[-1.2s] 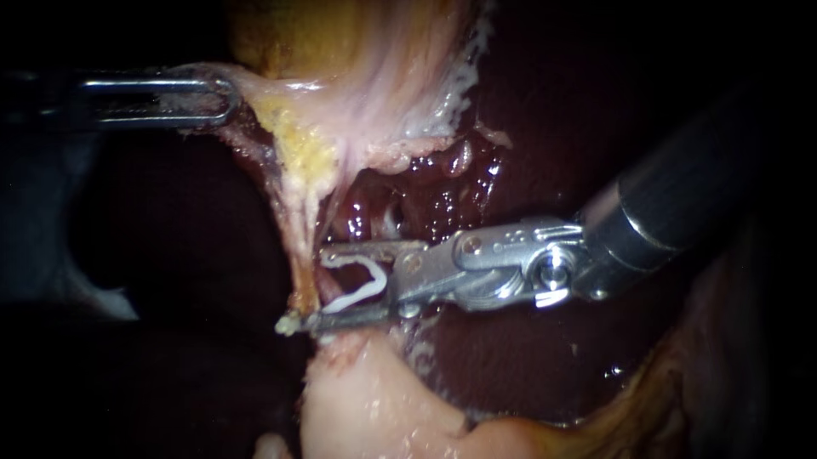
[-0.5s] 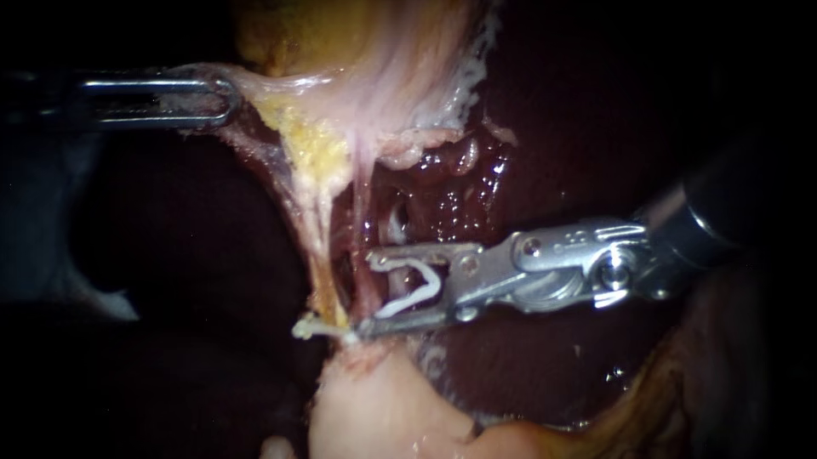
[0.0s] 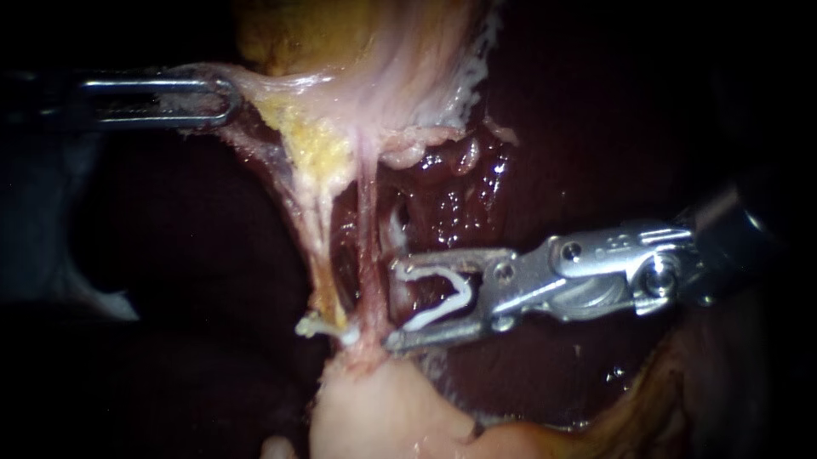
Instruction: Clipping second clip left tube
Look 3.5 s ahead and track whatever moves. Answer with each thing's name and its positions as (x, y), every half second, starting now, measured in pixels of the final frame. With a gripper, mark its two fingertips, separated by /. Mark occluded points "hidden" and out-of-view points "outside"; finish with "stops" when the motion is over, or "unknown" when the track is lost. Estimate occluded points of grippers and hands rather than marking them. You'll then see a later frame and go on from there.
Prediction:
white surgical clip: (437, 295) (417, 302) (393, 300) (379, 292) (341, 301) (314, 319) (296, 354) (282, 368)
yellowish tissue tube: (322, 261) (322, 261) (321, 261) (320, 261) (318, 260) (313, 264) (305, 282) (298, 291)
pale closed surgical clip: (327, 330) (327, 330) (325, 330) (323, 329) (320, 326) (315, 334) (301, 357) (294, 368)
right gripper: (392, 266)/(386, 343) (371, 273)/(363, 351) (350, 275)/(341, 346) (338, 269)/(328, 335) (303, 279)/(293, 345) (276, 297)/(265, 362) (253, 330)/(246, 400) (240, 357)/(236, 396)

